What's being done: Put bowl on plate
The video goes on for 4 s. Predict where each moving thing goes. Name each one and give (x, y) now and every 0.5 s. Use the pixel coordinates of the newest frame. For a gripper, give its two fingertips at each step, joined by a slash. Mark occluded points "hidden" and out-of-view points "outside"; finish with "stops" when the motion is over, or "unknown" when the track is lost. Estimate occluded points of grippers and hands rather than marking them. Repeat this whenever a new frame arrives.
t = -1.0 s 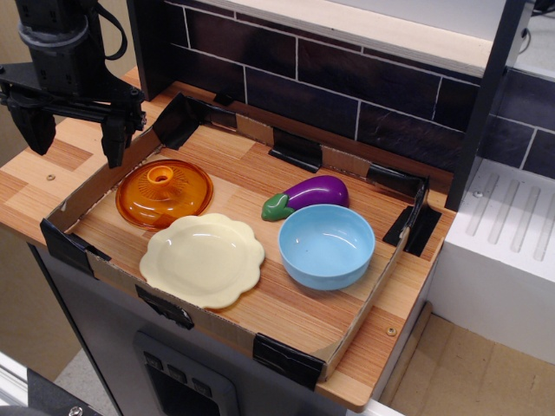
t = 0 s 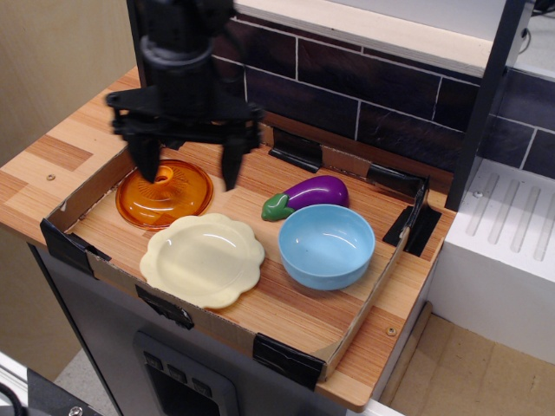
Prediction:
light blue bowl: (326, 246) (326, 246) (326, 246) (337, 248) (317, 240) (248, 223) (203, 237) (198, 249) (197, 251)
black robot gripper: (151, 182)/(229, 190) (232, 219)/(310, 226) (254, 244)/(327, 254) (278, 261)/(309, 263) (260, 251)/(277, 251) (191, 237)/(207, 238) (150, 250)/(164, 252) (144, 259)/(162, 260) (127, 246)/(179, 250)

